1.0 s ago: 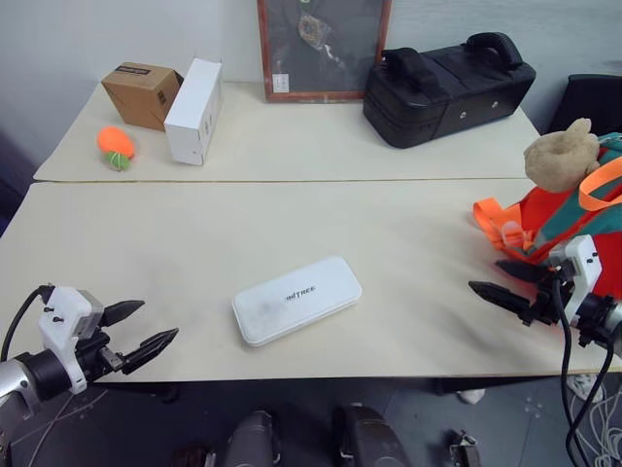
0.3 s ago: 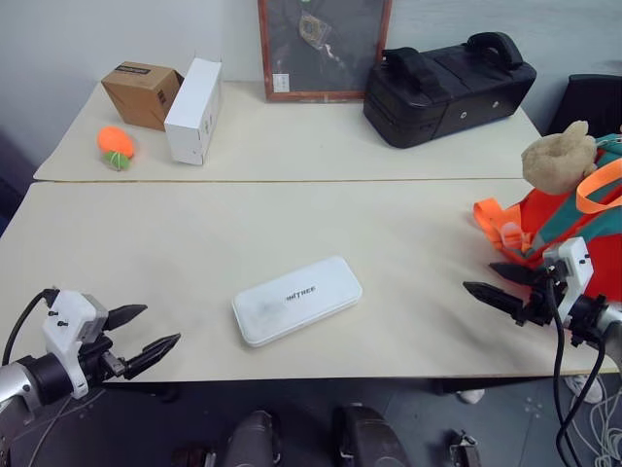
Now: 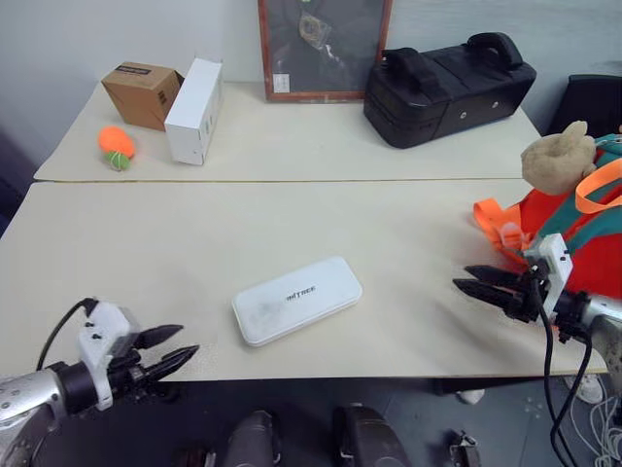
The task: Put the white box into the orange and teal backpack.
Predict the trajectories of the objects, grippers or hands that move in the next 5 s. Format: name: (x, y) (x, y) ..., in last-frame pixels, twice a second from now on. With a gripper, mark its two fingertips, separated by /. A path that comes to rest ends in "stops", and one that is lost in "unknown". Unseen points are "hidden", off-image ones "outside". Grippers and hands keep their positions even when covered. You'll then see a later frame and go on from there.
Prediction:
white flat box: (297, 301) (297, 301) (295, 297) (291, 288) (294, 286) (298, 284) (307, 271) (321, 256) (345, 233) (334, 214) (282, 188)
orange and teal backpack: (589, 233) (589, 233) (589, 233) (589, 233) (589, 233) (589, 233) (589, 233) (589, 233) (589, 233) (589, 230) (564, 216)
beige plush zipper charm: (558, 161) (558, 161) (558, 161) (558, 161) (558, 161) (558, 161) (558, 161) (558, 161) (558, 161) (561, 153) (511, 151)
left gripper: (184, 327)/(200, 345) (223, 336)/(225, 338) (233, 317)/(235, 320) (224, 307)/(226, 310) (241, 300)/(246, 300) (257, 293)/(266, 289) (277, 284)/(286, 279) (290, 272)/(299, 267) (314, 255)/(322, 250) (308, 236)/(316, 231) (266, 212)/(272, 206)
right gripper: (464, 268)/(452, 281) (408, 275)/(406, 278) (373, 280)/(372, 283) (367, 293)/(366, 296) (364, 288)/(363, 291) (360, 284)/(359, 287) (390, 284)/(385, 290) (440, 286)/(429, 298) (554, 278)/(512, 291) (544, 209)/(503, 208) (481, 201)/(464, 203)

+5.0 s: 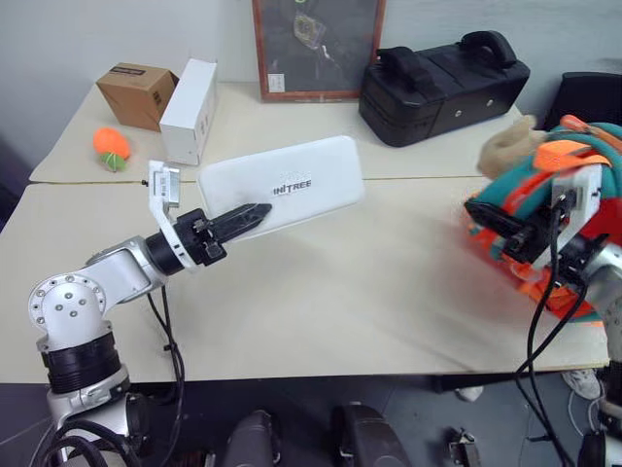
white flat box: (282, 188) (242, 151) (275, 151) (302, 155) (362, 183) hidden hidden hidden hidden hidden hidden
orange and teal backpack: (564, 216) (453, 198) (441, 210) (446, 212) (451, 212) (439, 202) (438, 202) (436, 202) (431, 202) stops
beige plush zipper charm: (511, 151) (388, 174) (375, 202) (389, 212) (388, 209) (363, 198) (366, 191) (370, 184) (346, 163) (299, 133) (302, 239)
left gripper: (266, 212)/(272, 206) (232, 180)/(238, 173) (256, 183)/(262, 176) (273, 182)/(280, 178) (339, 200)/(345, 202) (377, 203)/(382, 207) (368, 183)/(377, 212) (359, 163)/(372, 216) (334, 143)/(346, 185) (285, 122)/(294, 144) (290, 231)/(296, 248)
right gripper: (481, 201)/(464, 203) (418, 230)/(407, 235) (404, 270)/(395, 277) (424, 271)/(415, 278) (424, 275)/(415, 282) (398, 259)/(389, 265) (390, 257)/(381, 262) (382, 254)/(374, 260) (385, 256)/(377, 262) (395, 261)/(387, 267) (398, 256)/(391, 261)

